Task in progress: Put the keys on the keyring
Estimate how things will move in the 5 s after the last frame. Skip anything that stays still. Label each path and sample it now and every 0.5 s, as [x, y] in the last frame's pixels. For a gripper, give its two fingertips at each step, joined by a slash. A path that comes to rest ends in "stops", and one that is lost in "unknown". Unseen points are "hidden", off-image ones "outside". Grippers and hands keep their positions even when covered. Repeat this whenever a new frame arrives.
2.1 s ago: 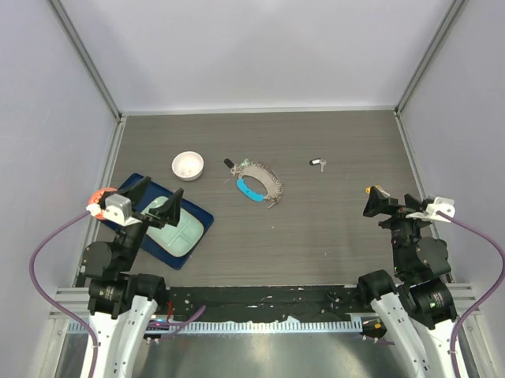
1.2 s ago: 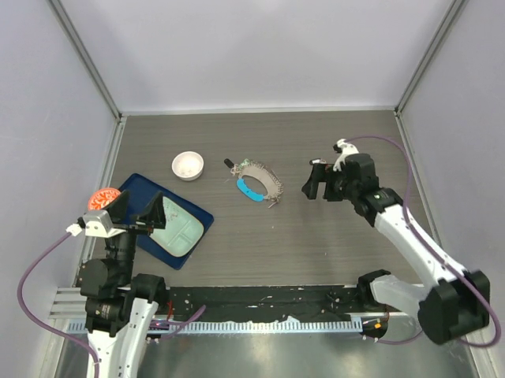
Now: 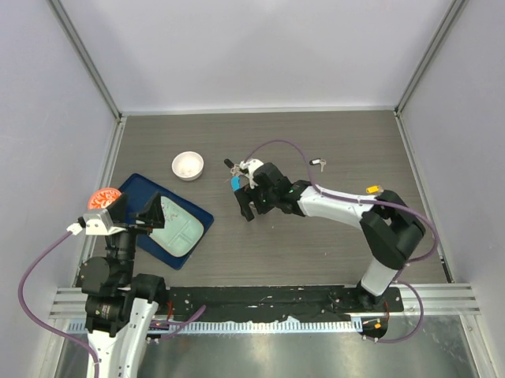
robot's right gripper: [244, 213]/[263, 200] [261, 198]/[278, 182] [268, 203]/[270, 199] [264, 202]/[266, 199] [264, 205]/[267, 200] [262, 205]/[265, 200] [262, 204]/[264, 201] [262, 207]/[264, 204] stops

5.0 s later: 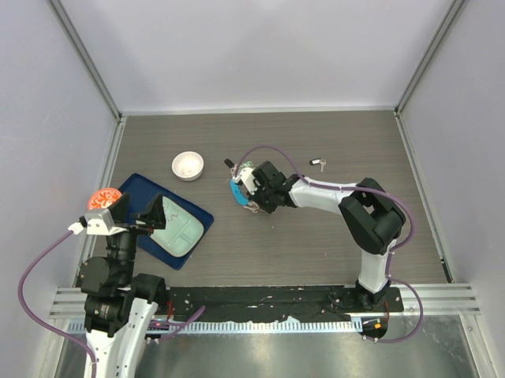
large keyring with blue handle: [248, 186] [246, 184] [253, 202] [259, 217] [266, 207] [261, 219] [262, 217] [264, 214] [253, 216] [242, 216] [234, 217]
robot's left gripper: [128, 193]/[159, 191] [139, 188]/[170, 192] [197, 174]/[218, 182] [229, 172]/[247, 189] [242, 165]/[256, 185] [257, 184]/[260, 201] [261, 189]/[261, 199] [264, 195]/[264, 196] [252, 191]/[252, 192] [238, 198]/[238, 199] [226, 194]/[227, 194]
robot's right gripper: [263, 207]/[264, 206] [263, 194]/[263, 194] [263, 194]/[263, 193] [268, 189]/[268, 188] [270, 182]/[270, 182] [267, 189]/[267, 188] [266, 194]/[266, 194] [266, 194]/[266, 194] [269, 194]/[274, 171] [286, 164]/[308, 157] [316, 166]/[334, 167]

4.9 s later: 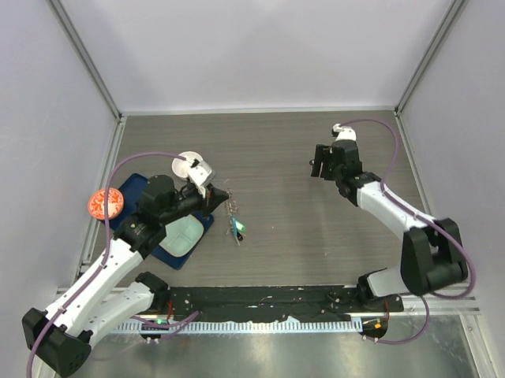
key with black tag: [318, 164] [318, 164] [318, 164] [318, 164] [318, 164] [317, 165] [311, 173] [289, 204] [283, 219] [275, 215] [274, 214]
robot's right gripper: [314, 167]/[334, 168] [324, 161]/[330, 162] [321, 159]/[325, 159] [320, 154]/[324, 155] [321, 158]/[324, 158] [322, 159]/[323, 159] [315, 165]/[315, 165] [289, 197]/[290, 197] [284, 213]/[284, 213] [271, 208]/[271, 208] [266, 205]/[271, 200]

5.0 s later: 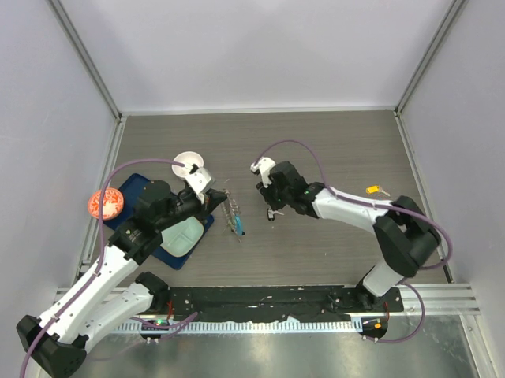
robot's right gripper: [267, 201]/[272, 196] [269, 212]/[273, 209] [266, 206]/[269, 204] [267, 208]/[270, 206] [268, 209]/[269, 209] [270, 204]/[270, 204] [275, 212]/[275, 212] [268, 207]/[269, 206] [267, 213]/[272, 207] [275, 215]/[279, 211] [267, 206]/[271, 202]

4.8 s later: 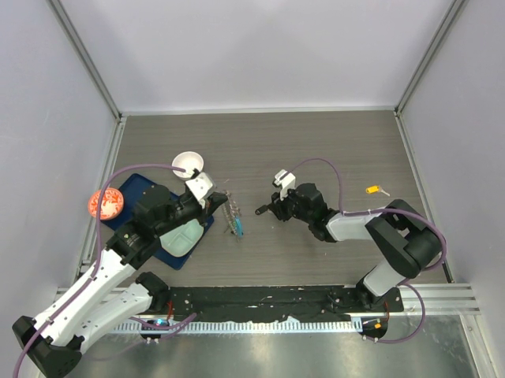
key with black tag: [266, 209] [266, 209] [265, 209] [265, 209] [265, 208] [264, 208] [263, 207] [262, 207] [267, 203] [277, 198] [280, 199]
robot's right gripper: [268, 206]/[272, 203] [268, 210]/[271, 207] [268, 208]/[271, 205] [270, 204]/[274, 201] [268, 208]/[270, 204] [266, 206]/[269, 204] [265, 204]/[267, 201] [264, 205]/[266, 203] [267, 205]/[267, 205] [274, 197]/[274, 197] [280, 191]/[280, 191]

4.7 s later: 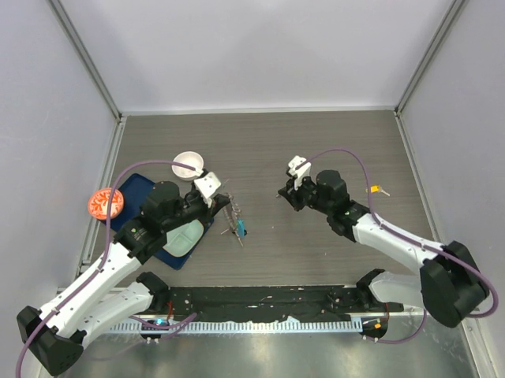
large keyring with blue handle: [235, 218] [238, 224] [241, 228] [241, 226] [243, 224] [245, 224] [248, 229] [249, 229] stops
key with black tag: [282, 195] [278, 203] [277, 204] [290, 186] [302, 187] [295, 200] [288, 201] [269, 215] [265, 220] [262, 221] [260, 219]
robot's left gripper: [229, 199]/[229, 199] [234, 207]/[234, 207] [237, 212]/[237, 212] [234, 207]/[234, 207] [239, 200]/[239, 200] [243, 206]/[243, 206] [248, 213]/[248, 213] stops
robot's right gripper: [279, 192]/[280, 191] [278, 196]/[279, 196] [278, 201]/[279, 201] [290, 173]/[290, 172] [299, 182]/[299, 182] [300, 192]/[300, 192] [290, 195]/[291, 195] [271, 209]/[271, 209] [266, 213]/[266, 213] [263, 216]/[263, 215] [260, 213]/[260, 213]

